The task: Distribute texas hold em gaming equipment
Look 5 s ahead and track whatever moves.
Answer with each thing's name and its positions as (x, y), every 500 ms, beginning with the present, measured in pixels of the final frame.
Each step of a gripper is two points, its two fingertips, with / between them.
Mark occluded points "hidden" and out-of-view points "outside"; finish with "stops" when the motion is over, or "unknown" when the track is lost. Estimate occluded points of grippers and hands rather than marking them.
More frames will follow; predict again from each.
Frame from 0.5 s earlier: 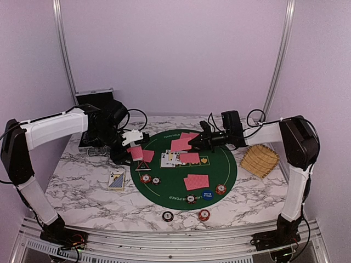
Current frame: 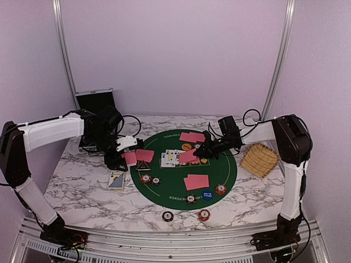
red-backed card deck: (129, 158) (118, 162) (106, 166) (99, 170) (100, 174) (99, 178) stops
robot's left gripper: (124, 158)/(126, 170) (100, 161)/(104, 172) (92, 169)/(97, 180) (92, 172)/(98, 182) (93, 172)/(99, 184) (92, 168)/(101, 183) (93, 146)/(105, 159) (86, 137)/(101, 144) (83, 144)/(99, 149) (81, 141)/(97, 145) (76, 148)/(93, 150)
robot's right gripper: (194, 154)/(194, 154) (200, 160)/(200, 160) (198, 155)/(206, 159) (198, 146)/(210, 152) (199, 146)/(211, 153) (199, 144)/(213, 151) (204, 140)/(220, 146) (230, 137)/(249, 142) (253, 140)/(272, 145) (268, 146)/(287, 154) (263, 144)/(282, 148)

